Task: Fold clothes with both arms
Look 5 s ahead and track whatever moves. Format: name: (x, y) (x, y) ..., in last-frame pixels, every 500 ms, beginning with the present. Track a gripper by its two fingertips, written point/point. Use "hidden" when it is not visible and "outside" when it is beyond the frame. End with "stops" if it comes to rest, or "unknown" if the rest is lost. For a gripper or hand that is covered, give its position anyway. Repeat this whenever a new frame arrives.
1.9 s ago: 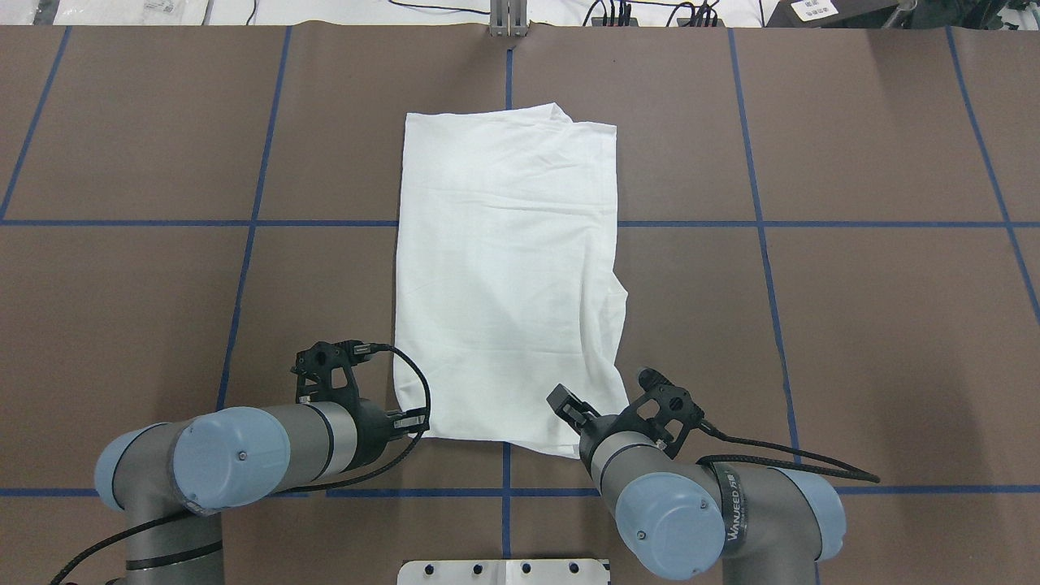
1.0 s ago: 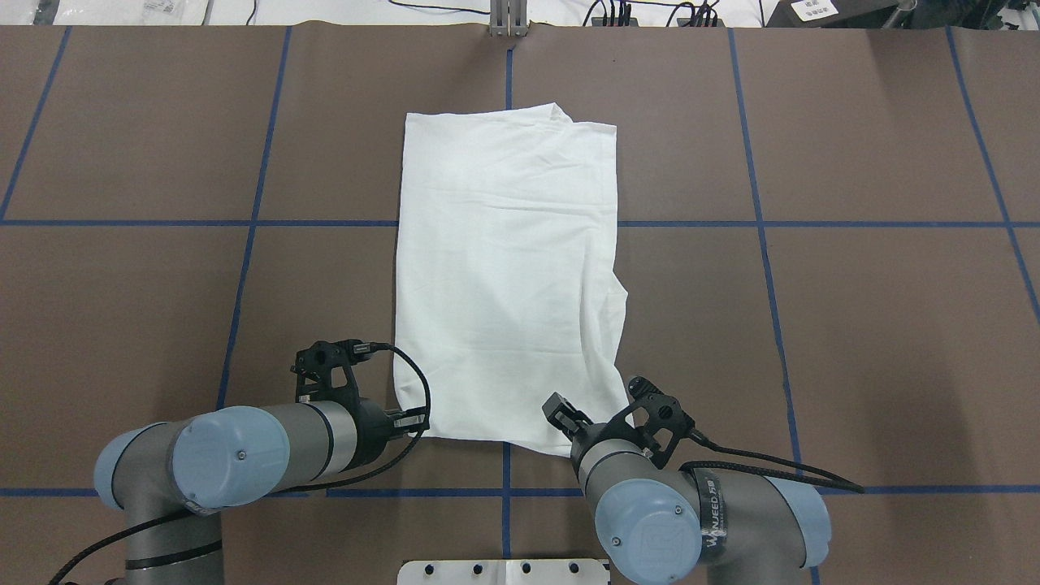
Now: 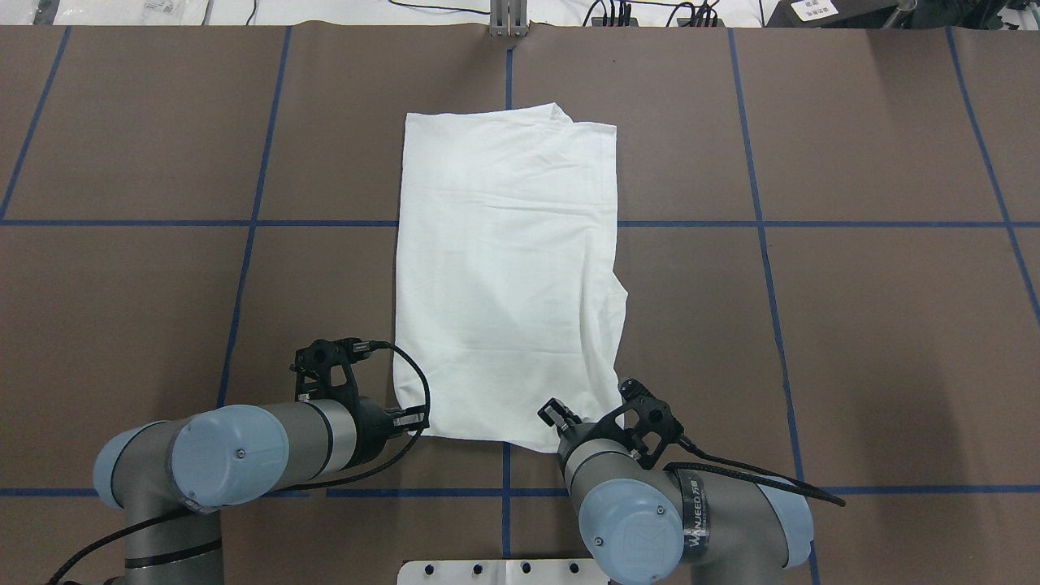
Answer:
white garment: (507, 280) (509, 281) (509, 288) (496, 351) (494, 315) (492, 307) (492, 301) (491, 296) stops
robot's left gripper: (418, 417)/(419, 417) (419, 417)/(420, 417) (425, 416)/(427, 416) (393, 439)/(395, 439) (398, 345)/(399, 345) (398, 249)/(400, 249) (404, 229)/(405, 229) (401, 224)/(404, 224) (324, 170)/(375, 183) (306, 163)/(362, 177) (305, 163)/(361, 177)
robot's right gripper: (561, 413)/(581, 432) (571, 415)/(573, 417) (579, 407)/(582, 410) (596, 418)/(599, 421) (577, 349)/(580, 352) (554, 266)/(557, 269) (541, 239)/(543, 241) (538, 235)/(546, 241) (494, 236)/(543, 266) (499, 212)/(549, 242) (525, 194)/(571, 222)

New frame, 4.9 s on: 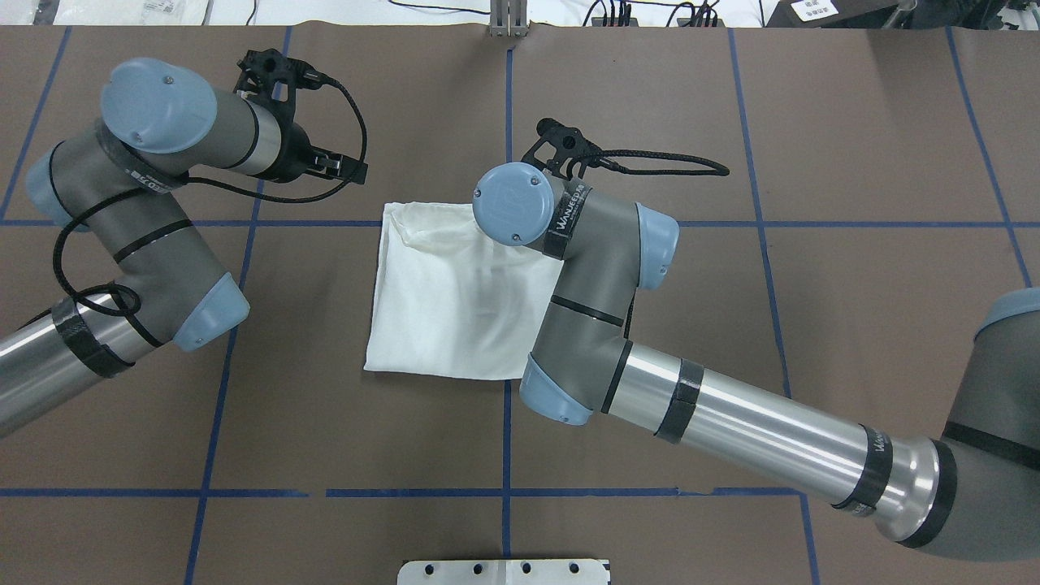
robot's left gripper: (306, 163)/(361, 177) (306, 165)/(362, 177) (307, 166)/(362, 177) (302, 170)/(357, 181) (313, 182)/(367, 192) (365, 235)/(420, 244) (380, 233)/(434, 240) (347, 175)/(402, 179) (314, 121)/(372, 125) (213, 96)/(276, 120) outside/(57, 110)
robot's right gripper: (523, 192)/(570, 221) (531, 211)/(567, 232) (554, 212)/(556, 213) (577, 201)/(579, 203) (551, 178)/(594, 194) (569, 165)/(628, 179) (582, 172)/(641, 186) (584, 174)/(643, 187) (588, 172)/(648, 185) (694, 158)/(759, 163) (926, 160)/(995, 149)

